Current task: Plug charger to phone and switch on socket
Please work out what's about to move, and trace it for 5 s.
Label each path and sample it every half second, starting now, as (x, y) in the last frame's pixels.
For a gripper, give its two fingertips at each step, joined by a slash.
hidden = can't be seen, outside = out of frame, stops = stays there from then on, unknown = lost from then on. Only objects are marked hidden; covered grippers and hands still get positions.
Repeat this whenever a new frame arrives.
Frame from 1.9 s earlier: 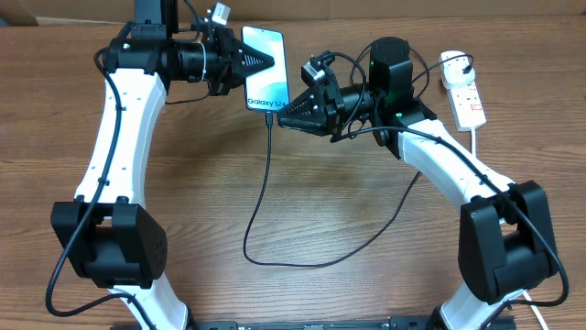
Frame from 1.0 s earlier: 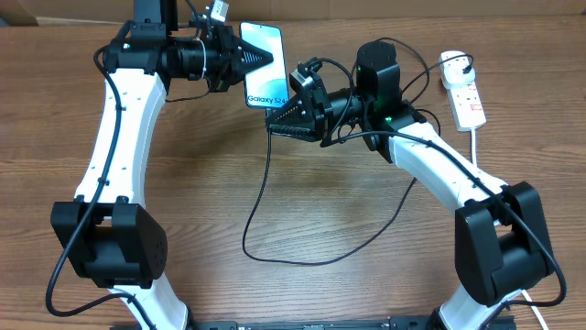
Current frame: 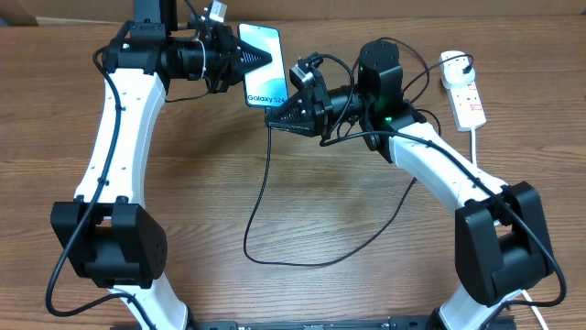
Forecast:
blue-screen Galaxy phone: (263, 65) (265, 66) (266, 68) (265, 69) (260, 68) (258, 67) (266, 68) (275, 70) (272, 73) (271, 87) (273, 99)
robot's left gripper: (269, 61)/(269, 60) (269, 61)/(269, 61) (269, 62)/(269, 62) (273, 65)/(274, 64) (257, 62)/(257, 62) (266, 60)/(266, 60) (273, 61)/(273, 61) (282, 65)/(282, 65) (277, 65)/(277, 65) (277, 87)/(277, 87) (280, 96)/(280, 96)
robot's right gripper: (269, 122)/(269, 122) (269, 122)/(269, 122) (269, 123)/(269, 123) (266, 107)/(270, 129) (293, 91)/(294, 115) (316, 111)/(333, 138) (325, 125)/(350, 145) (326, 128)/(352, 146) (326, 128)/(352, 146) (327, 132)/(353, 151) (327, 134)/(354, 153)

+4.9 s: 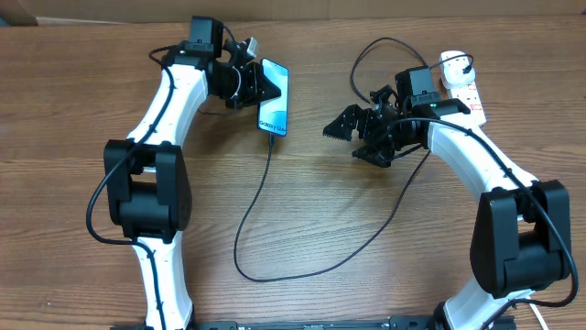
blue-screen Galaxy phone: (273, 97) (273, 106) (273, 115) (273, 118) (273, 120) stops
robot's left gripper: (277, 93)/(277, 93) (283, 108)/(283, 108) (278, 113)/(278, 113) (276, 113)/(276, 113) (272, 116)/(277, 113) (266, 120)/(277, 116) (259, 124)/(271, 120) (229, 112)/(240, 109) (180, 59)/(224, 48) (154, 62)/(207, 50) (154, 62)/(206, 50)
robot's right gripper: (327, 134)/(354, 153) (327, 135)/(355, 153) (328, 135)/(355, 153) (328, 134)/(355, 152) (328, 134)/(355, 152) (328, 134)/(355, 152) (328, 134)/(355, 152) (329, 141)/(357, 160) (374, 92)/(417, 108) (516, 54)/(559, 87) (508, 53)/(547, 82)

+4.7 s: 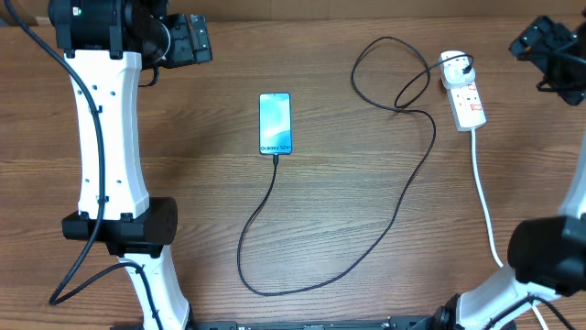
robot's right gripper: (515, 47)/(556, 79) (500, 67)/(539, 94) (488, 79)/(524, 104) (483, 84)/(517, 107) (478, 85)/(513, 107) (476, 87)/(510, 109) stops

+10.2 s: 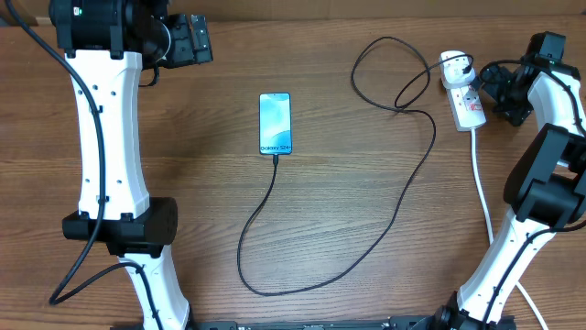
robot's right gripper: (475, 86)/(504, 111) (474, 87)/(503, 111) (472, 88)/(502, 112) (464, 94)/(495, 118) (502, 55)/(539, 83) (530, 81)/(580, 116) (519, 136)/(575, 169) (486, 180)/(537, 208) (482, 180)/(533, 207) stops

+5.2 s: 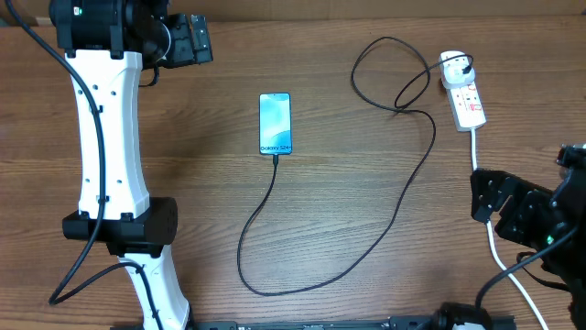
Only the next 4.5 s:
robot's right gripper: (475, 177)/(534, 194) (466, 180)/(528, 185) (474, 203)/(542, 200) (447, 190)/(507, 184) (429, 202)/(484, 189) (433, 202)/(490, 188) (428, 191)/(483, 180) (424, 182)/(478, 170) (420, 181)/(471, 171) (419, 182)/(469, 176)

